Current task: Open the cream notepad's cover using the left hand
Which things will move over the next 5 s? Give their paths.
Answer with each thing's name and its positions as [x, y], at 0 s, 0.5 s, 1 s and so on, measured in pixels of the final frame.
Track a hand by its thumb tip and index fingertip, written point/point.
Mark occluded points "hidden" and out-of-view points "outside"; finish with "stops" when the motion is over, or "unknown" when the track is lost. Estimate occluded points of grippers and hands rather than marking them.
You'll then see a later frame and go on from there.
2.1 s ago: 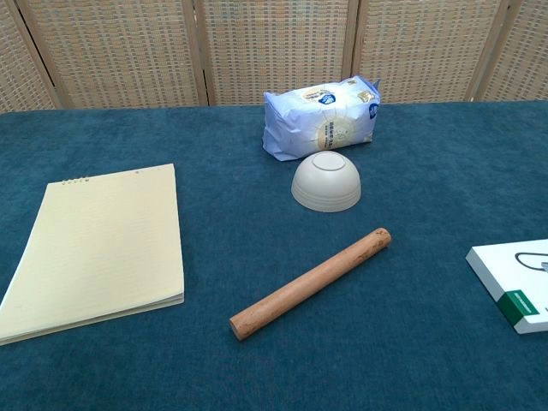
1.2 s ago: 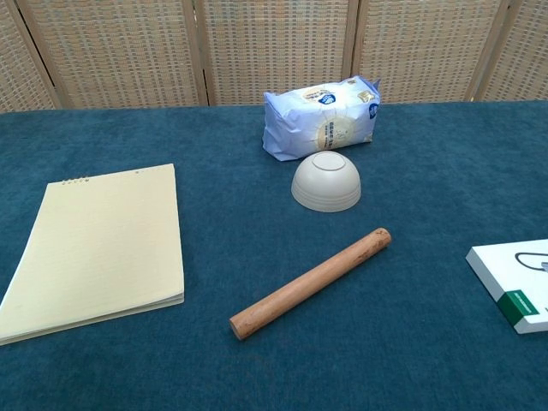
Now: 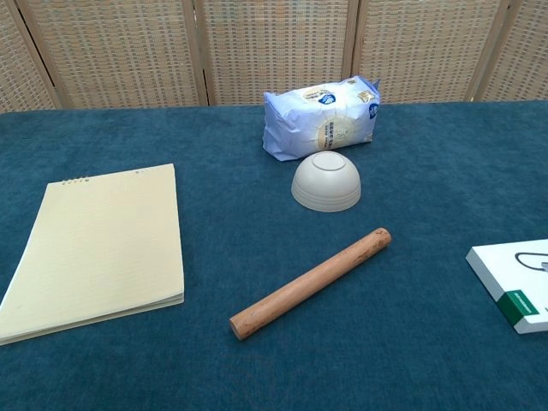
cream spiral notepad: [101, 251] [101, 251] [101, 251] [101, 251] [101, 251] [101, 251] [101, 250] [100, 248] [103, 242] [105, 239] [105, 234]
left robot hand: outside [0, 308]/[17, 203] [0, 328]/[42, 225] [3, 338]/[51, 236] [11, 339]/[57, 239] [13, 341]/[59, 242] [15, 337]/[58, 241] [14, 336]/[56, 241] [20, 319]/[59, 239] [22, 308]/[58, 244] [22, 296]/[50, 254]

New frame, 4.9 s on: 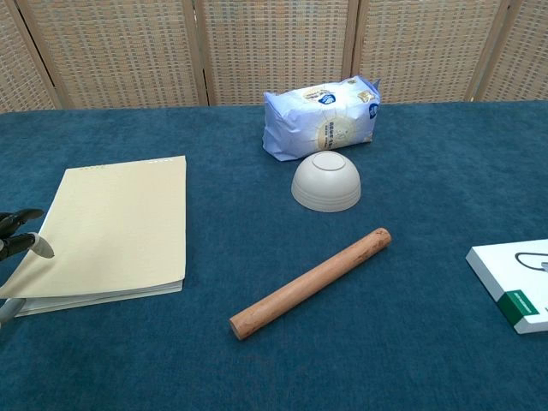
cream spiral notepad: [105, 235] [103, 234] [102, 232] [101, 233] [103, 241] [91, 261] [75, 282] [65, 300] [61, 312] [60, 308] [60, 281]
left robot hand: [23, 299]/[51, 255] [20, 285]/[45, 250] [21, 282]/[47, 247] [23, 268]/[33, 261] [18, 265]/[30, 258] outside outside outside outside outside outside

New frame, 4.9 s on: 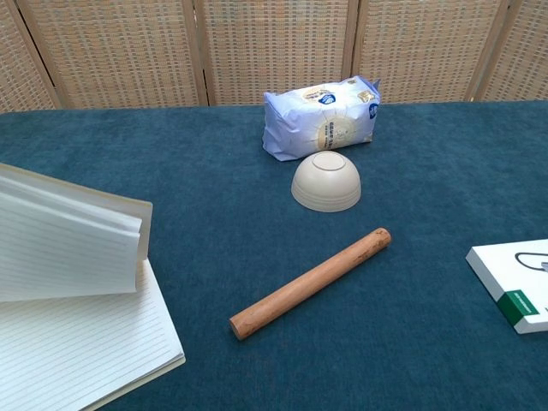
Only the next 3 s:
cream spiral notepad: [60, 288] [59, 256] [57, 239] [52, 226] [48, 230] [48, 261] [48, 268]

